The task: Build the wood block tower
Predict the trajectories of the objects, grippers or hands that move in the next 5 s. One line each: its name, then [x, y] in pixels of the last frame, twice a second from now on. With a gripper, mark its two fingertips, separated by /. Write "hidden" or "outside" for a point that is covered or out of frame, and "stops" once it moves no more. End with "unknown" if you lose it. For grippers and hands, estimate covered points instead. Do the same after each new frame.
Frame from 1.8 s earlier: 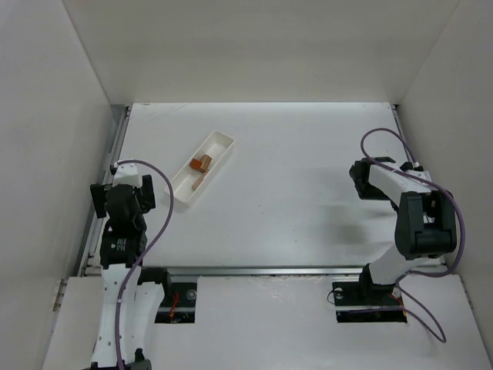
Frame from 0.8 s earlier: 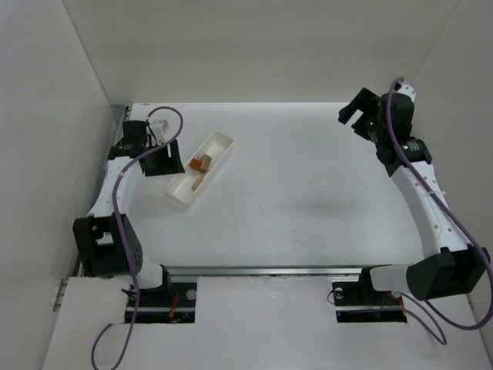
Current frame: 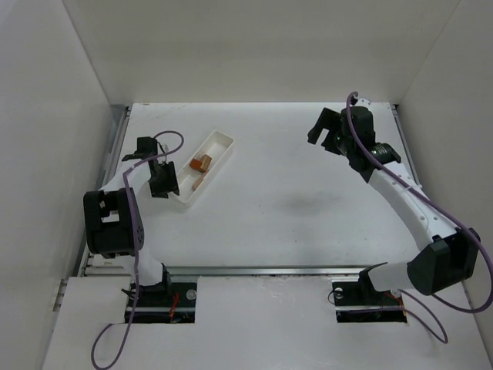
white rectangular tray: [200, 167] [210, 172] [205, 161] [195, 152] [180, 151] [197, 158] [208, 153] [205, 148] [176, 163] [172, 169] [173, 171]
red-brown triangular block: [196, 164] [205, 168] [215, 162] [215, 157] [192, 158] hidden hidden [233, 183] stops
short grooved wood block: [205, 163] [217, 169] [221, 166] [223, 164] hidden hidden hidden [227, 195] stops
long light wood block: [198, 182] [202, 186] [200, 171] [198, 160] hidden hidden hidden [226, 218] stops
robot's left gripper: [168, 196]/[178, 193] [172, 193]/[176, 192] [148, 150]/[151, 150] [158, 129]/[160, 130] [163, 114]/[165, 115] [197, 134]/[198, 135] [212, 143]/[213, 144] [179, 110]/[181, 111] [131, 143]/[133, 144] [137, 184]/[139, 183] [126, 189]/[146, 179]
robot's right gripper: [310, 133]/[335, 142] [303, 137]/[329, 144] [294, 141]/[320, 147] [288, 145]/[314, 150] [287, 151]/[314, 156] [290, 152]/[316, 158] [292, 154]/[318, 160] [286, 159]/[312, 164] [278, 166]/[303, 169] [272, 170]/[298, 172] [270, 173]/[295, 174]

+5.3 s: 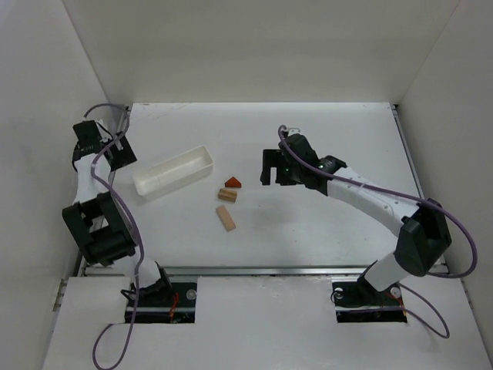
long light wood block: [226, 218] [226, 218] [226, 218] [229, 217] hidden hidden hidden hidden [243, 218] stops
robot's left gripper: [108, 170]/[133, 160] [118, 132]/[149, 134] [125, 144]/[155, 146] [125, 146]/[155, 147] [126, 148]/[155, 150] [129, 146]/[158, 151] [139, 147]/[166, 155] [142, 148]/[168, 158] [155, 153]/[180, 167] [203, 195]/[219, 213] [204, 186]/[217, 192]
robot's right gripper: [262, 178]/[287, 177] [229, 207]/[251, 195] [221, 228]/[239, 211] [227, 222]/[238, 211] [228, 222]/[234, 216] [248, 219]/[251, 210] [246, 222]/[246, 213] [246, 223]/[246, 215] [237, 217]/[243, 191] [255, 198]/[280, 195] [256, 208]/[274, 210]

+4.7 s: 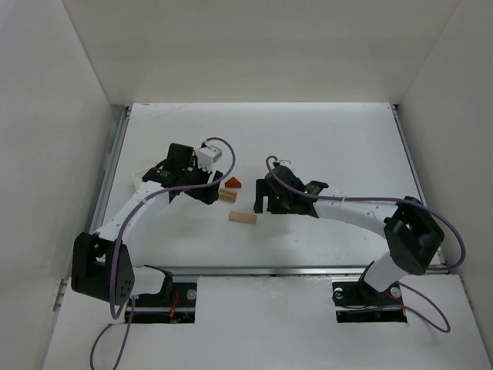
long light wood block: [243, 218] [243, 218] [243, 218] hidden hidden hidden hidden hidden hidden hidden [257, 201]
robot's left gripper: [201, 188]/[218, 197] [193, 182]/[208, 186] [188, 178]/[204, 182] [187, 177]/[203, 181] [186, 177]/[202, 181] [184, 175]/[201, 180] [183, 175]/[200, 180] [183, 175]/[200, 180] [183, 175]/[200, 180] [181, 174]/[199, 180] [179, 173]/[198, 179]
robot's right gripper: [256, 208]/[279, 208] [244, 224]/[267, 218] [246, 229]/[261, 210] [239, 228]/[246, 212] [245, 220]/[247, 213] [259, 206]/[259, 198] [256, 206]/[255, 198] [256, 207]/[255, 198] [255, 208]/[255, 197] [254, 210]/[255, 186] [249, 204]/[251, 178]

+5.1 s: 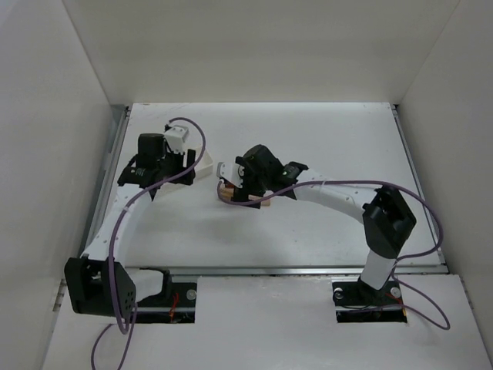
robot's left gripper: [174, 169]/[193, 174] [136, 154]/[158, 151] [139, 161]/[163, 158] [140, 159]/[164, 158] [140, 160]/[165, 159] [139, 160]/[165, 159] [139, 160]/[164, 159] [140, 162]/[165, 161] stops
robot's right gripper: [244, 201]/[246, 175] [211, 197]/[219, 177] [208, 201]/[219, 181] [219, 204]/[228, 188] [223, 203]/[230, 188] [225, 201]/[232, 186] [223, 203]/[229, 191] [218, 212]/[226, 194] [217, 211]/[225, 190] [215, 212]/[221, 195] [220, 207]/[223, 198]

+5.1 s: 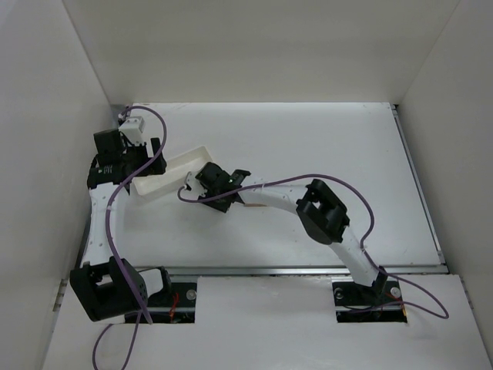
short grooved wood block: hidden [247, 157] [251, 162] [253, 167] [254, 173] [253, 178] [253, 179] [253, 180] [251, 178] stops
robot's left gripper: [140, 164]/[165, 163] [140, 164]/[165, 164] [147, 165]/[171, 167] [248, 156]/[254, 185] [248, 156]/[246, 188] [252, 158]/[248, 184] [254, 160]/[252, 182] [253, 164]/[251, 185] [250, 173]/[248, 184] stops
robot's right gripper: [220, 207]/[223, 198] [231, 188]/[236, 181] [248, 171]/[254, 167] [248, 170]/[252, 164] [250, 176]/[254, 168] [249, 184]/[253, 175] [248, 186]/[252, 178] [247, 186]/[251, 177] stops

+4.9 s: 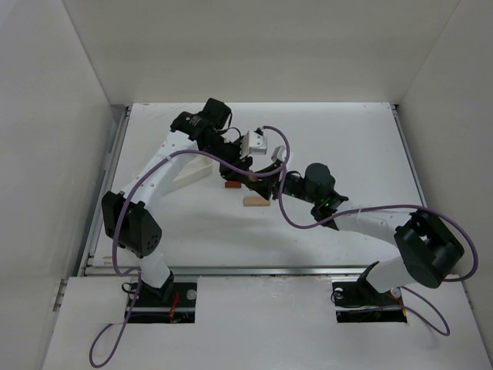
short grooved wood block: [251, 175] [251, 174] [249, 175] [254, 179] [259, 186] [258, 192] [257, 195] hidden hidden hidden hidden
robot's left gripper: [250, 174]/[249, 182] [248, 172]/[249, 180] [245, 166]/[247, 173] [248, 168]/[249, 176] [260, 181]/[261, 189] [257, 192]/[258, 200] [259, 187]/[260, 195] [259, 188]/[260, 196] stops
robot's right gripper: [245, 184]/[249, 175] [242, 184]/[248, 173] [241, 185]/[255, 164] [275, 191]/[296, 173] [327, 175]/[355, 175] [330, 178]/[358, 184] stops

